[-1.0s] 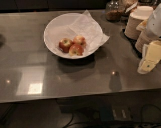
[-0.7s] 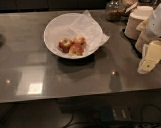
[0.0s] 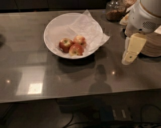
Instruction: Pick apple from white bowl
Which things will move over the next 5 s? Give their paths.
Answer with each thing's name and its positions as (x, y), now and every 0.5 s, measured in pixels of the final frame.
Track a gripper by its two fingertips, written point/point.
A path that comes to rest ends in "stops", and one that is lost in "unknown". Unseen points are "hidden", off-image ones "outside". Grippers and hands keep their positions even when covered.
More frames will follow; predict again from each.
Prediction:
robot gripper: (125, 63)/(121, 23) (111, 55)/(106, 18) (107, 52)/(102, 17) (102, 52)/(97, 18) (89, 50)/(85, 19) (77, 48)/(72, 21) (71, 46)/(67, 24) (68, 46)/(65, 28) (66, 47)/(64, 30) (66, 49)/(64, 33) (65, 52)/(63, 37)

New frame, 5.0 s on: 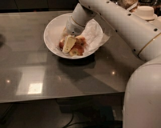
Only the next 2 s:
dark red apple: (66, 45) (66, 45) (66, 45) (67, 43) (68, 37)
robot gripper: (65, 52)/(63, 37) (65, 53)/(63, 38) (65, 53)/(64, 40) (66, 51)/(64, 38) (66, 45)/(65, 31)

